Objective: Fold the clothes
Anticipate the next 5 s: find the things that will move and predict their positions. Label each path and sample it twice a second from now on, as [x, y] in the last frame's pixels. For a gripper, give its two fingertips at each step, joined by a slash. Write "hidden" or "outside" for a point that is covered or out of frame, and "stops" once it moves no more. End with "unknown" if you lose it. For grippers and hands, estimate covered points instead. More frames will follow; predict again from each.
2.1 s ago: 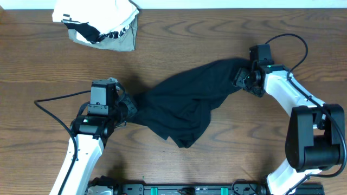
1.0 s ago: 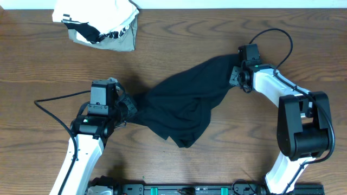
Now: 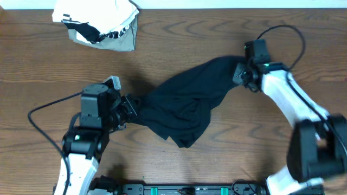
black T-shirt: [188, 99] [192, 103] [205, 111] [207, 129] [215, 137] [209, 104] [209, 96] [210, 88] [210, 85] stops
robot's left gripper: [140, 99]/[141, 99] [147, 108]/[147, 108] [149, 119]/[149, 119] [134, 139]/[135, 139] [123, 123]/[124, 124] [136, 34]/[136, 34] [147, 32]/[154, 29] [142, 56]/[162, 48] [137, 102]/[162, 96] [145, 125]/[165, 120] [144, 130]/[159, 126]
robot's right gripper: [242, 76]/[242, 76] [257, 70]/[257, 70] [278, 79]/[278, 79] [310, 90]/[310, 90] [338, 97]/[338, 97] [315, 48]/[315, 48] [290, 37]/[290, 37] [289, 44]/[314, 59] [283, 71]/[313, 88] [270, 92]/[297, 106] [263, 104]/[288, 118]

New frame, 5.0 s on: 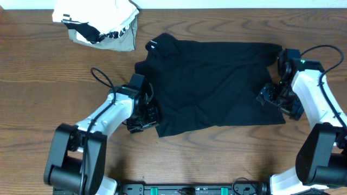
robot's left gripper: [144, 130]/[159, 126] [146, 126]/[160, 122] [146, 122]/[160, 118] [145, 120]/[159, 117] [146, 119]/[159, 117] [150, 116]/[155, 115] [151, 115]/[155, 115] [151, 115]/[155, 115] [151, 115]/[155, 115] [152, 115]/[153, 115] [152, 122]/[153, 122]
robot's right gripper: [263, 104]/[288, 118] [263, 110]/[287, 124] [262, 110]/[286, 124] [262, 109]/[286, 123] [261, 114]/[285, 128] [264, 118]/[284, 130] [267, 120]/[280, 128] [268, 114]/[283, 125] [272, 112]/[286, 124] [276, 111]/[283, 117] [280, 116]/[280, 116]

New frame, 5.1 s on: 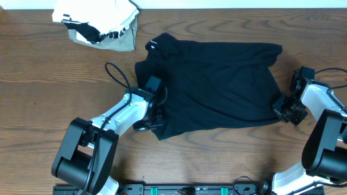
black T-shirt: [210, 86] [209, 91] [211, 95] [214, 100] [218, 105] [220, 110] stops
robot's left gripper: [151, 127]/[152, 127] [151, 132]/[152, 132] [152, 129]/[152, 129] [161, 131]/[162, 131] [184, 117]/[184, 117] [180, 112]/[180, 112] [168, 131]/[173, 130] [157, 148]/[166, 147] [162, 161]/[182, 154] [176, 156]/[193, 148] [176, 157]/[193, 149]
robot's right gripper: [281, 119]/[281, 119] [283, 124]/[283, 124] [293, 121]/[293, 121] [297, 129]/[297, 129] [298, 128]/[300, 129] [299, 124]/[300, 126] [296, 116]/[308, 130] [290, 113]/[309, 134] stops

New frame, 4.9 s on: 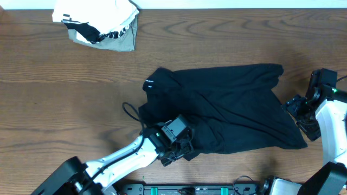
black T-shirt: [220, 111] [220, 111] [220, 111] [220, 111] [219, 111] [219, 112] [218, 113] [218, 115] [219, 119] [218, 121] [218, 123]
robot's left gripper: [175, 158]/[192, 150] [180, 155]/[192, 149] [181, 155]/[191, 150] [181, 156]/[191, 151] [181, 156]/[191, 151] [187, 155]/[187, 155] [190, 155]/[191, 155] [191, 151]/[192, 151] [197, 146]/[197, 146] [197, 147]/[197, 147] [187, 149]/[207, 145]
robot's right gripper: [289, 112]/[308, 134] [293, 119]/[312, 142] [296, 132]/[311, 157] [292, 132]/[304, 157] [294, 137]/[302, 155] [296, 143]/[297, 146] [298, 149]/[298, 149] [304, 148]/[304, 148] [323, 134]/[324, 135] [324, 129]/[325, 131] [310, 111]/[318, 123]

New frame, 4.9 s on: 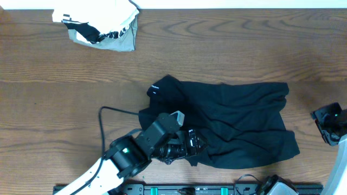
black T-shirt: [218, 123] [218, 123] [218, 123] [218, 123] [218, 123] [218, 123] [218, 123] [218, 123] [217, 118] [217, 110] [216, 105]
robot's left gripper: [188, 150]/[208, 145] [162, 129]/[177, 124] [158, 117]/[175, 113] [165, 99]/[181, 94] [168, 99]/[182, 91] [167, 99]/[179, 90] [171, 93]/[177, 88] [173, 87]/[174, 87] [164, 60]/[164, 60] [150, 45]/[150, 45] [153, 37]/[153, 37]
robot's right gripper: [315, 114]/[322, 127] [276, 100]/[288, 111] [268, 101]/[280, 114] [267, 102]/[278, 114] [267, 101]/[278, 114] [267, 102]/[278, 114] [267, 102]/[278, 114] [273, 106]/[273, 106] [281, 97]/[281, 97] [288, 93]/[288, 93] [290, 78]/[290, 78]

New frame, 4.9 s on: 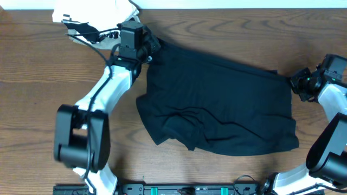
robot's left gripper: [153, 37]/[153, 36] [142, 46]/[160, 38] [133, 66]/[157, 59] [147, 119]/[172, 113] [160, 136]/[183, 132] [159, 130]/[182, 127] [169, 131]/[175, 130] [150, 138]/[151, 137] [148, 142]/[148, 142] stops
robot's right gripper: [290, 81]/[290, 81] [287, 76]/[296, 90] [294, 82]/[310, 104] [283, 113]/[302, 137] [270, 128]/[288, 151] [265, 132]/[284, 154] [265, 131]/[285, 154] [269, 133]/[288, 156] [268, 136]/[283, 161] [271, 134]/[284, 159] [273, 132]/[285, 157]

